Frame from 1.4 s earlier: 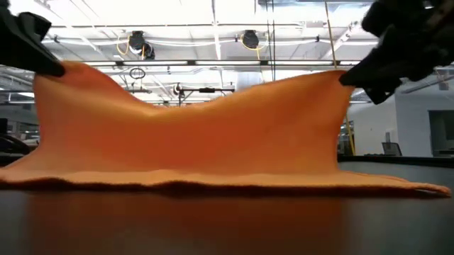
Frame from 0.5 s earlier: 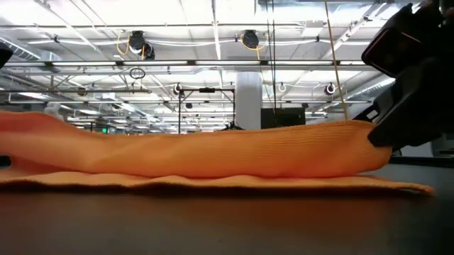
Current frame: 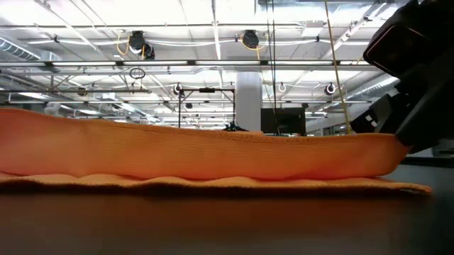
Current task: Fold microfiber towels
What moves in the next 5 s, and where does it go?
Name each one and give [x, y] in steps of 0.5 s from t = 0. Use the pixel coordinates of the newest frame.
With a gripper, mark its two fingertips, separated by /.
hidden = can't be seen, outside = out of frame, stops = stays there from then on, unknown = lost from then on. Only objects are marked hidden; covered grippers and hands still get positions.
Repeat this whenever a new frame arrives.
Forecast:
orange microfiber towel: [204, 161] [206, 166] [208, 170] [209, 172] [209, 172] [209, 172] [209, 172] [209, 172] [211, 171] [213, 169] [215, 167]
left gripper: outside outside [26, 89]/[20, 85] [42, 92]/[38, 87] [70, 96]/[69, 91] [100, 97]/[100, 91] [133, 101]/[134, 96] [172, 97]/[173, 93] [204, 93]/[205, 89] [227, 98]/[227, 93] [249, 103]/[250, 97]
right gripper: [397, 138]/[399, 135] [364, 130]/[368, 129] [332, 121]/[336, 123] [315, 117]/[320, 121] [310, 117]/[313, 121] [305, 117]/[308, 120] [305, 121]/[307, 124] [310, 142]/[314, 145] [307, 147]/[313, 150] [296, 133]/[301, 137] [285, 120]/[290, 124]

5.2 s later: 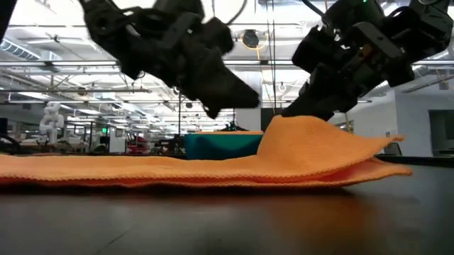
orange microfiber towel: [216, 166] [216, 166] [217, 166] [218, 166] [216, 162] [210, 154] [205, 149] [201, 144] [192, 138] [191, 121] [192, 113]
left gripper: [258, 105]/[259, 99] [271, 112]/[261, 116] [284, 120]/[264, 132] [292, 126]/[272, 135] [281, 118]/[274, 115] [265, 100]/[263, 97] [267, 92]/[265, 89] [269, 84]/[267, 81] [259, 70]/[257, 66] [246, 33]/[245, 30] [240, 16]/[239, 13]
right gripper: [281, 114]/[286, 118] [282, 115]/[287, 119] [283, 116]/[289, 120] [285, 117]/[291, 121] [296, 109]/[307, 119] [310, 109]/[326, 126] [319, 134]/[323, 148] [327, 159]/[320, 171] [319, 131]/[314, 141] [299, 100]/[293, 114] [296, 74]/[295, 95]

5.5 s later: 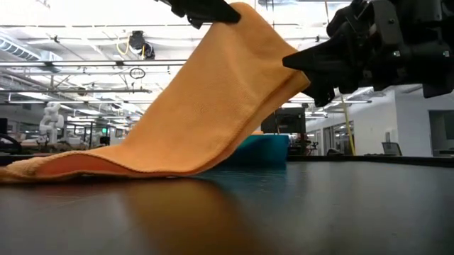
orange microfiber towel: [196, 113] [199, 117] [213, 92] [186, 90] [160, 89] [165, 113] [185, 131] [180, 138] [175, 140] [171, 138] [163, 144]
left gripper: [240, 19]/[238, 16] [234, 30]/[233, 27] outside outside outside outside [182, 46]/[183, 43] [187, 61]/[188, 58] [185, 62]/[185, 58] [172, 53]/[172, 49] [158, 68]/[158, 64]
right gripper: [282, 62]/[297, 86] [279, 56]/[285, 59] [304, 0]/[308, 1] outside outside outside [261, 50]/[265, 56] [258, 57]/[260, 67] [256, 57]/[252, 69] stops

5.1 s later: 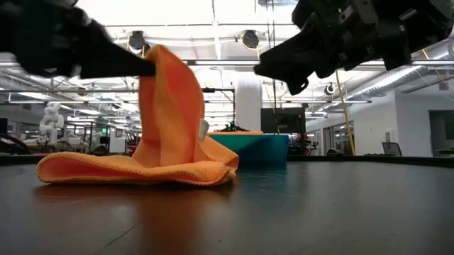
orange microfiber towel: [162, 145] [175, 147] [170, 157] [157, 164] [155, 165] [155, 165] [159, 165] [143, 165] [139, 164] [139, 164] [145, 165]
left gripper: [155, 71]/[155, 67] [202, 72]/[202, 67] [207, 108]/[208, 105] [199, 89]/[202, 80] [155, 112]/[159, 105] [69, 142]/[98, 136] [76, 168]/[91, 158] [18, 172]/[42, 163] [4, 146]/[26, 141] [27, 155]/[55, 149] outside
right gripper: [260, 57]/[254, 69] [230, 75]/[225, 87] [233, 72]/[231, 81] [236, 81]/[234, 89] [244, 122]/[246, 126] [231, 147]/[235, 149] [238, 161]/[243, 164] [260, 166]/[266, 168] [285, 157]/[291, 160] [283, 162]/[291, 164] [290, 166]/[298, 169]

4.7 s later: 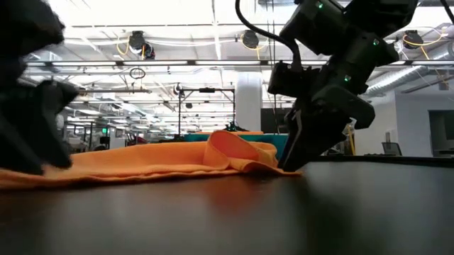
orange microfiber towel: [139, 164] [149, 166] [156, 167] [156, 167] [156, 167] [156, 167] [156, 167] [174, 167] [192, 168] [210, 168] [210, 168]
left gripper: [40, 174]/[70, 166] outside outside outside [7, 150]/[27, 149] [13, 166]/[22, 159] [13, 166]/[22, 159] [13, 166]/[22, 159] [13, 166]/[22, 159] [13, 166]/[22, 159] [72, 145]/[83, 137]
right gripper: [279, 168]/[288, 171] [297, 165]/[305, 168] [309, 162]/[316, 166] [297, 159]/[305, 165] [285, 156]/[293, 164] [294, 145]/[300, 152] [309, 156]/[314, 160] [327, 158]/[333, 162] [344, 161]/[352, 163] [362, 163]/[371, 165] [340, 160]/[347, 162]

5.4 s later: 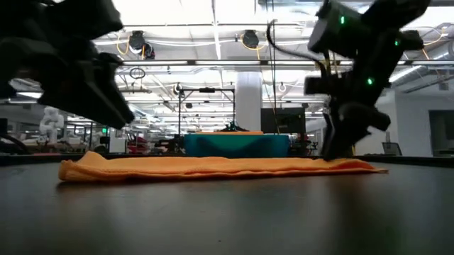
orange microfiber towel: [210, 168] [221, 168] [232, 168] [243, 168] [244, 168] [245, 168] [247, 168] [239, 171] [231, 173] stops
left gripper: [119, 128]/[133, 119] [139, 129]/[151, 122] [159, 131]/[169, 124] [179, 132]/[187, 127] [170, 142]/[176, 138] [160, 152]/[166, 149] [150, 162]/[156, 159] [159, 152]/[165, 149] [167, 142]/[173, 139] [160, 146]/[166, 142] [145, 150]/[151, 147]
right gripper: [323, 157]/[328, 160] [337, 160]/[344, 162] [352, 162]/[360, 164] [366, 164]/[377, 166] [372, 166]/[381, 168] [378, 168]/[386, 169] [384, 169]/[390, 171] [368, 165]/[374, 167] [352, 160]/[357, 162] [333, 151]/[338, 154] [325, 155]/[331, 158]

